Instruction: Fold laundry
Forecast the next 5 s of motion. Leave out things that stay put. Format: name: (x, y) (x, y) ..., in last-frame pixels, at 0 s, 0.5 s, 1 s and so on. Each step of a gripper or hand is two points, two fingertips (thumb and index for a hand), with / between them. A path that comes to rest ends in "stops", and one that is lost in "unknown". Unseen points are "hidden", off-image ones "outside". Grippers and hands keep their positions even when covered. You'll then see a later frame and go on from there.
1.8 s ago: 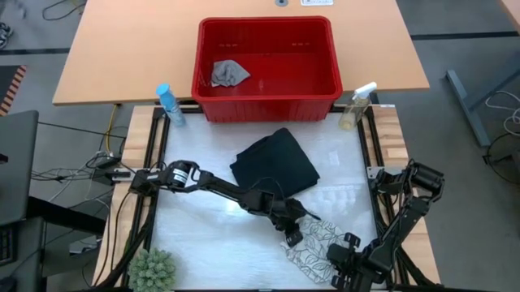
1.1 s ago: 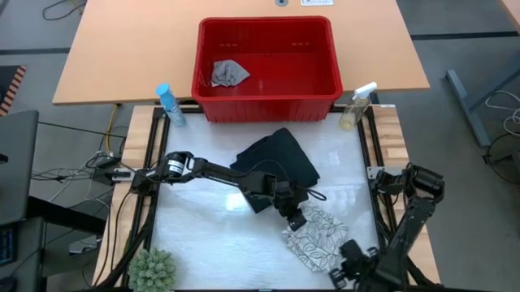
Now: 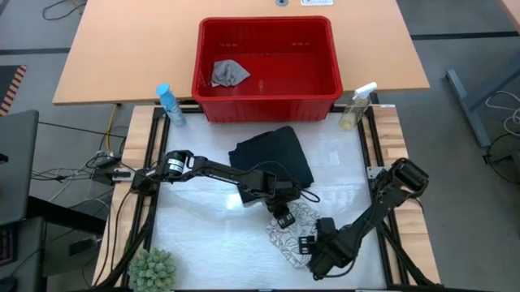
white leaf-patterned cloth: (298, 235) (298, 236) (297, 235) (296, 233) (296, 231) (296, 229) (297, 227) (299, 222) (294, 208) (289, 200) (284, 194)
robot's left gripper: (285, 216)/(285, 216) (283, 218)/(283, 218) (283, 218)/(283, 218) (275, 224)/(275, 224) (276, 222)/(276, 222) (277, 221)/(277, 221) (281, 221)/(281, 221) (282, 220)/(282, 220) (287, 202)/(287, 202) (296, 195)/(296, 195) (302, 192)/(302, 192)
robot's right gripper: (313, 242)/(327, 242) (323, 246)/(337, 245) (310, 247)/(324, 246) (324, 224)/(338, 223) (314, 237)/(326, 237) (310, 235)/(322, 235) (311, 228)/(312, 228) (318, 222)/(319, 222) (311, 205)/(311, 204) (301, 199)/(302, 199) (296, 195)/(297, 195)

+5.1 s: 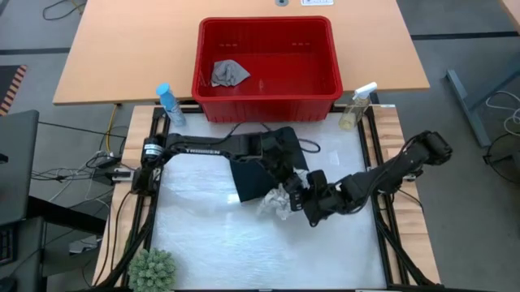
white leaf-patterned cloth: (284, 193) (275, 181) (266, 169) (259, 160) (259, 159) (259, 159) (260, 159) (260, 159) (260, 159) (259, 160) (257, 162)
robot's left gripper: (302, 189)/(302, 189) (280, 154)/(280, 154) (251, 133)/(251, 133) (245, 142)/(247, 145) (236, 139)/(239, 148) (228, 122)/(231, 132) (224, 125)/(226, 136) (217, 133)/(220, 146) (217, 144)/(220, 158) stops
robot's right gripper: (295, 191)/(296, 191) (282, 164)/(283, 164) (271, 170)/(272, 170) (270, 172)/(276, 170) (276, 164)/(286, 161) (282, 179)/(280, 166) (283, 180)/(278, 170) (279, 177)/(273, 167) (277, 178)/(271, 170) (268, 170)/(267, 169) (261, 179)/(261, 177)

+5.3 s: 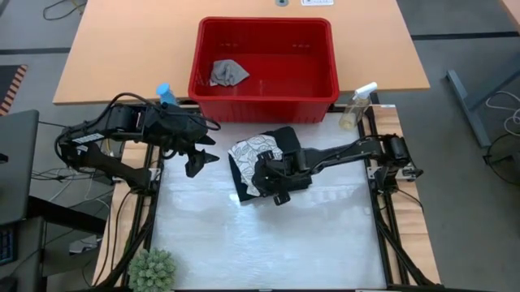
white leaf-patterned cloth: (256, 164) (258, 165) (261, 166) (262, 166) (267, 168) (267, 168) (267, 168) (267, 167) (267, 167) (269, 168) (281, 177)
folded black garment: (270, 164) (270, 164) (270, 164) (270, 164) (273, 165) (275, 165) (275, 165) (275, 165) (275, 165) (276, 166) (286, 174)
robot's left gripper: (216, 144)/(219, 158) (216, 136)/(222, 149) (250, 156)/(254, 160) (250, 158)/(250, 158) (256, 164)/(256, 164) (257, 150)/(257, 150) (257, 151)/(258, 151) (258, 146)/(258, 146) (233, 138)/(233, 138) (224, 142)/(224, 142) (226, 151)/(226, 151)
robot's right gripper: (263, 182)/(262, 179) (262, 187)/(259, 174) (265, 153)/(267, 148) (268, 157)/(268, 156) (270, 157)/(271, 156) (266, 145)/(266, 144) (267, 146)/(267, 145) (268, 134)/(269, 133) (257, 146)/(257, 146) (241, 140)/(241, 140) (257, 160)/(257, 160)

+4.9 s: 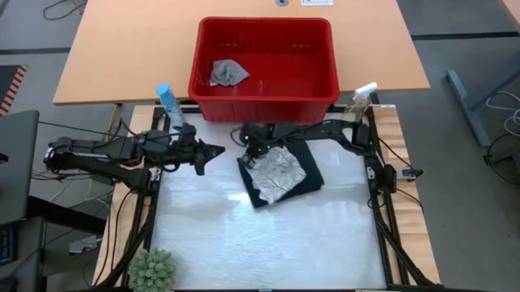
white leaf-patterned cloth: (275, 172) (307, 199) (308, 200) (316, 210) (323, 219) (336, 233) (338, 235) (345, 250) (347, 254) stops
folded black garment: (280, 170) (309, 192) (308, 195) (314, 204) (321, 214) (328, 226) (330, 229) (339, 243) (341, 247) stops
robot's left gripper: (225, 149)/(225, 149) (226, 153)/(226, 153) (226, 156)/(226, 156) (225, 157)/(225, 157) (225, 158)/(225, 158) (225, 158)/(225, 158) (225, 158)/(225, 158) (225, 156)/(225, 156) (224, 151)/(224, 151) (224, 143)/(227, 152) (225, 93)/(231, 102)
robot's right gripper: (251, 153)/(251, 153) (272, 202)/(272, 202) (272, 175)/(272, 175) (280, 153)/(280, 153) (293, 186)/(293, 186) (287, 204)/(287, 204) (308, 170)/(308, 170) (327, 203)/(327, 203) (333, 213)/(334, 212) (309, 171)/(310, 170) (301, 103)/(303, 101)

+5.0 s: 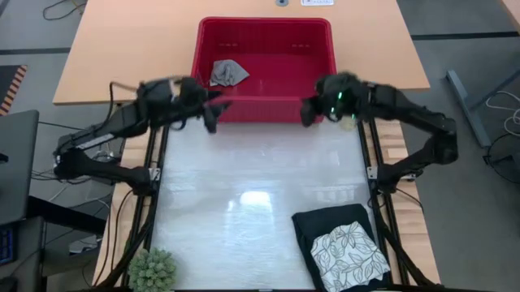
small gray cloth: (228, 73) (228, 73) (228, 73) (228, 73) (227, 75) (227, 76) (238, 57) (235, 66) (232, 133) (232, 154) (234, 165)
hand on the left: outside (219, 277)/(206, 263) (228, 225)/(213, 213) (230, 225)/(217, 213) (227, 229)/(216, 217) (224, 229)/(215, 219) (223, 236)/(211, 226) outside outside outside outside
robot's left gripper: (225, 93)/(231, 102) (239, 39)/(247, 47) (233, 33)/(244, 41) (233, 59)/(243, 67) (230, 73)/(239, 78) (237, 81)/(238, 81) (241, 54)/(241, 54) (239, 43)/(239, 43) (228, 126)/(228, 126) (229, 172)/(229, 172) (230, 166)/(230, 166)
robot's right gripper: (301, 103)/(303, 101) (322, 68)/(324, 67) (326, 65)/(328, 64) (319, 68)/(321, 67) (311, 69)/(313, 68) (311, 64)/(313, 63) (312, 58)/(314, 57) (310, 52)/(311, 51) (292, 79)/(293, 78) (276, 114)/(276, 112) (285, 137)/(284, 135)

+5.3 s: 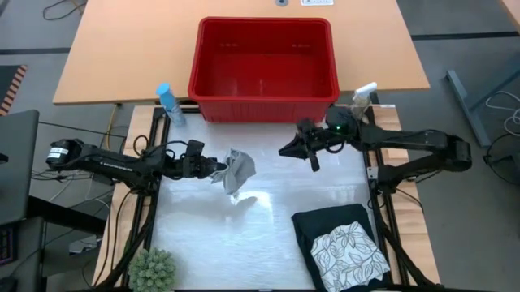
small gray cloth: (235, 171) (236, 172) (238, 173) (238, 171) (262, 173) (292, 193) (304, 200) (291, 187) (286, 177) (286, 171) (287, 164)
robot's left gripper: (228, 166)/(228, 166) (233, 167)/(233, 167) (233, 167)/(233, 167) (235, 164)/(233, 164) (236, 172)/(238, 171) (234, 175)/(237, 175) (238, 174)/(239, 173) (237, 177)/(238, 176) (236, 180)/(238, 179) (239, 170)/(243, 173) (268, 173)/(271, 180)
robot's right gripper: (279, 152)/(279, 150) (270, 167)/(269, 157) (252, 169)/(251, 158) (243, 164)/(243, 164) (267, 174)/(267, 174) (280, 182)/(280, 182) (310, 194)/(310, 194) (277, 176)/(277, 176) (277, 155)/(281, 151) (296, 146)/(299, 141) (302, 145)/(305, 139)

